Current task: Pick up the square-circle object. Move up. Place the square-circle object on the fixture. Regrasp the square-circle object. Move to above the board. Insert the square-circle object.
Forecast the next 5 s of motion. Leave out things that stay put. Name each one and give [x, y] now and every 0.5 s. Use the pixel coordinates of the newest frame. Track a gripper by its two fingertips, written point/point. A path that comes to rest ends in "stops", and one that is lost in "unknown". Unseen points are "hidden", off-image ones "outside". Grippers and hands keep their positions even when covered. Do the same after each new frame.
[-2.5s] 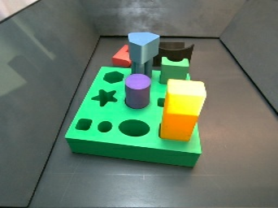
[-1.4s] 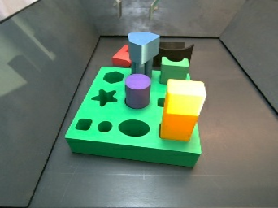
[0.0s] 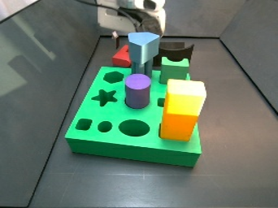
red square-circle peg: [124, 56] [124, 56] [124, 56] [124, 56] [124, 56] [123, 56] [115, 54] [115, 54] [115, 51] [115, 43] [114, 33]
gripper: [142, 55]/[119, 50] [140, 58]/[118, 53] [136, 59]/[114, 55] [141, 59]/[119, 55] [137, 59]/[115, 55] [137, 60]/[115, 56] [124, 55]/[114, 53] [124, 55]/[114, 54] [124, 55]/[115, 53] [124, 47]/[114, 45] [125, 35]/[114, 34]

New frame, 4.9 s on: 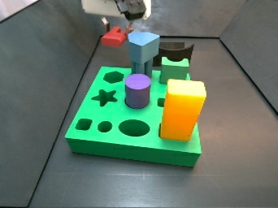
red square-circle peg: [115, 36] [113, 21] [112, 7] [116, 4] [129, 7] [142, 8] [152, 5] [161, 1] [165, 10] [168, 22] [171, 34]
gripper: [124, 38]/[114, 36] [124, 23]/[113, 22] [123, 4]/[111, 3] [126, 6]/[113, 5] [140, 10]/[126, 8] [150, 11]/[136, 9] [162, 5]/[148, 4] [169, 2]/[156, 3] [177, 2]/[165, 3] [178, 17]/[166, 17] [176, 37]/[165, 37]

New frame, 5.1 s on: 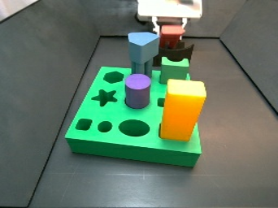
red square-circle peg: [171, 37] [172, 41] [172, 46] [172, 49] stops
gripper: [176, 41]/[165, 41] [177, 49]/[166, 48] [185, 45]/[161, 44] [189, 26]/[163, 25] [194, 13]/[165, 12] [200, 3]/outside [199, 2]/outside [197, 1]/outside outside outside outside

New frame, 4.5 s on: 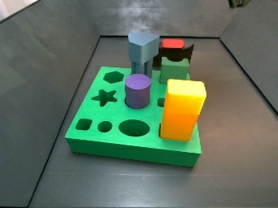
red square-circle peg: [172, 49] [172, 49] [172, 49] [172, 49] [172, 49] [172, 49] [179, 27] [187, 8] hidden hidden hidden
gripper: outside outside [186, 22]/[159, 22] [184, 39]/[158, 40] [184, 46]/[159, 47] [176, 48]/[165, 48] [186, 32]/[174, 32] [195, 9]/[181, 9] outside outside outside

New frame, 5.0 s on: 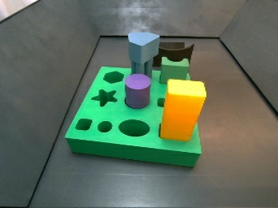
red square-circle peg: hidden hidden hidden hidden [116, 13] [110, 42] [105, 65] [101, 79] [99, 88] [97, 96] [94, 100]
gripper: outside outside outside outside outside [132, 53]/[101, 53] [121, 69]/[93, 68] [117, 82]/[91, 81] [119, 90]/[94, 90] [112, 98]/[88, 98] [110, 99]/[86, 98]

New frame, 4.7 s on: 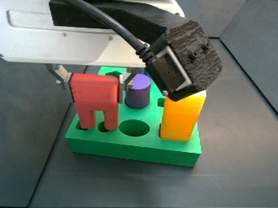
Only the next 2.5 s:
red square-circle peg: [96, 100] [93, 101] [90, 101] [90, 105] [90, 111] [91, 116]
gripper: [111, 99]/[87, 99] [107, 95]/[83, 94] [105, 97]/[81, 96] [105, 102]/[82, 101] [103, 109]/[81, 108] [106, 120]/[86, 118]

